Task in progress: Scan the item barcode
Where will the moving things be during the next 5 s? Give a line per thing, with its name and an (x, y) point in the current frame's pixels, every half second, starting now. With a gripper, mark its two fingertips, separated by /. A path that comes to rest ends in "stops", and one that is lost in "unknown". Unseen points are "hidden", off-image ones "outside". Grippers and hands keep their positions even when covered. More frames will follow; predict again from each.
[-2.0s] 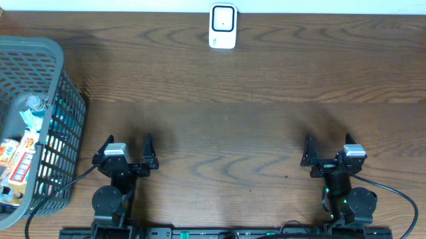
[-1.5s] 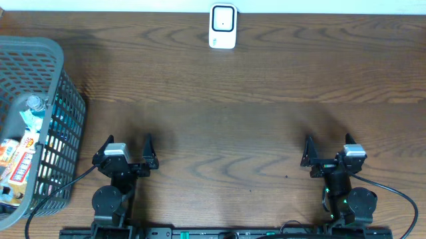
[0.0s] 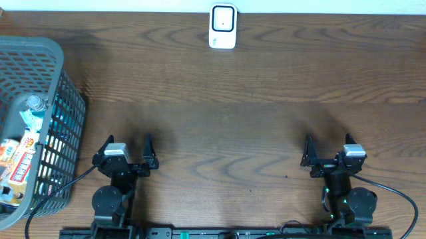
robot's left gripper: (112, 136)/(147, 135) (107, 137)/(143, 134) (120, 132)/(157, 138) (127, 120)/(165, 134) (145, 118)/(177, 137) (62, 129)/(104, 111) (23, 149)/(70, 122) (16, 159)/(62, 128) (7, 167)/(50, 131) outside/(21, 126) outside

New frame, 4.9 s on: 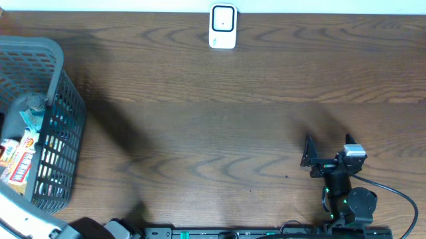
blue mouthwash bottle: (44, 113) (44, 113) (44, 113) hidden hidden hidden hidden (106, 65) (202, 89) (205, 108) (203, 108)
robot's left gripper: outside outside (19, 106)/(26, 69) (44, 122)/(49, 88) (58, 118)/(58, 99) (54, 116)/(53, 104) (9, 94)/(6, 79) (115, 83)/(121, 72) (200, 102)/(211, 96) (200, 113)/(210, 108) (200, 110)/(208, 100)

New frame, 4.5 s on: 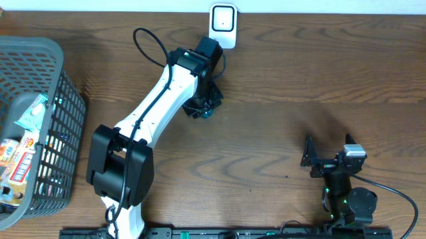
blue mouthwash bottle: (205, 108) (203, 108) (201, 108) (197, 107) stops
robot's left gripper: (200, 113)/(210, 108) (200, 110)/(208, 100) (200, 115)/(209, 101) (195, 118)/(208, 90) (171, 75)/(194, 44) (19, 105)/(44, 63) outside outside/(4, 137) outside/(10, 140) outside/(11, 146) outside/(14, 149)

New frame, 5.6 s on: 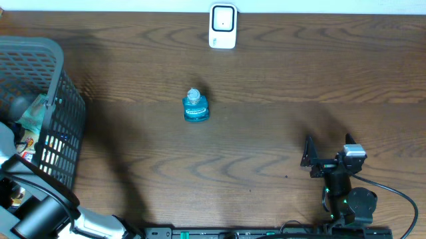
robot's left gripper: outside/(2, 141) outside/(10, 143) (1, 168)/(10, 151) outside outside outside/(3, 139) outside outside/(2, 156) outside/(4, 161) outside outside/(1, 82)

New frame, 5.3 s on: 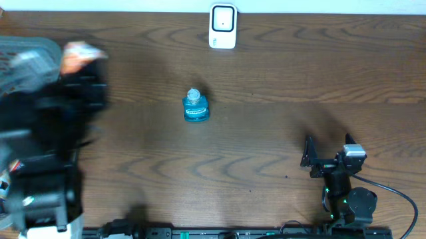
small orange packet: (81, 60) hidden hidden (240, 124) stops
light teal wipes pack: hidden (36, 114) (36, 114) (36, 114) hidden (36, 114) (36, 114) (36, 114) (36, 114) (35, 111) (73, 67)
robot's left gripper: (100, 65)/(106, 61) (245, 103)/(251, 105) (241, 119)/(261, 120) (236, 103)/(270, 106) (89, 67)/(129, 45) outside outside/(26, 95) (12, 106)/(48, 105) (27, 115)/(56, 114) (33, 114)/(43, 114) outside/(7, 51)

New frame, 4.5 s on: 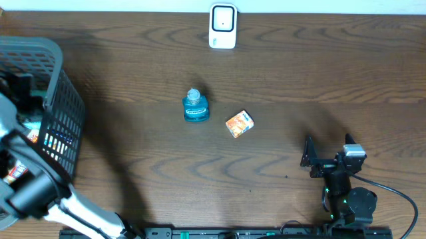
small orange packet: (240, 124) (240, 124) (240, 124) hidden hidden (229, 120) stops
light teal wipes pack: (35, 111) (75, 64) (187, 73) (267, 112) (268, 123) (252, 118) stops
robot's left gripper: (30, 113)/(40, 112) (0, 48)/(19, 48) (199, 79)/(207, 92) (260, 124)/(267, 134) (256, 127)/(266, 131) (229, 108)/(256, 114) (208, 39)/(253, 58) outside/(7, 89) outside/(1, 122) (1, 194)/(10, 156) (31, 212)/(37, 178)

